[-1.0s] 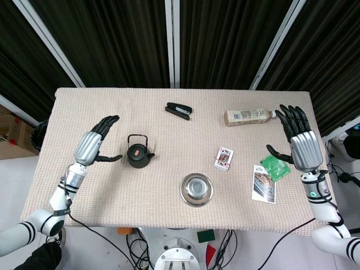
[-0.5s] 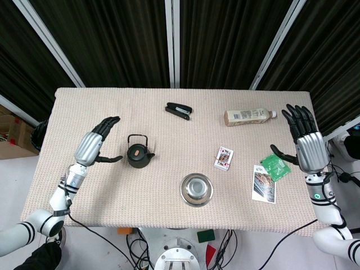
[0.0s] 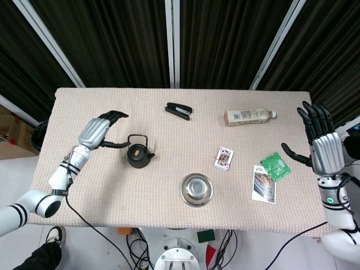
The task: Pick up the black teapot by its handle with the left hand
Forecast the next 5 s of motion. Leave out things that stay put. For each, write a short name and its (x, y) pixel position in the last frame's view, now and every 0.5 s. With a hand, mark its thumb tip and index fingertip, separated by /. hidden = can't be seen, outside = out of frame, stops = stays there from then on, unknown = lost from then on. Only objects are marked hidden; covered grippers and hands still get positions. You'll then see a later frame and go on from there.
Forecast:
left robot hand: (130, 143)/(128, 116) (144, 128)/(136, 125) (150, 129)/(139, 129) (152, 135)/(139, 135) (156, 139)/(143, 138) (157, 144)/(144, 143) (157, 150)/(144, 148) (156, 154)/(144, 151) (156, 156)/(143, 152) (156, 154)/(143, 151) (155, 144)/(141, 139)
right robot hand: (282, 144)/(298, 108) (287, 143)/(303, 107) (288, 145)/(304, 109) stops

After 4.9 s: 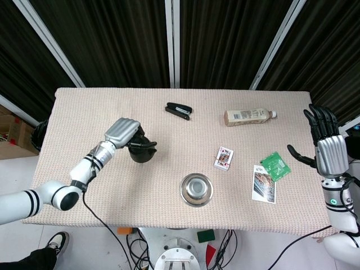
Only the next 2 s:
black teapot: (141, 149) (139, 143) (139, 142) (138, 141) (133, 136)
left robot hand: (156, 143)/(141, 140) (150, 145)/(138, 137) (151, 144)/(138, 136) (149, 139)/(135, 135) (142, 137)/(131, 134)

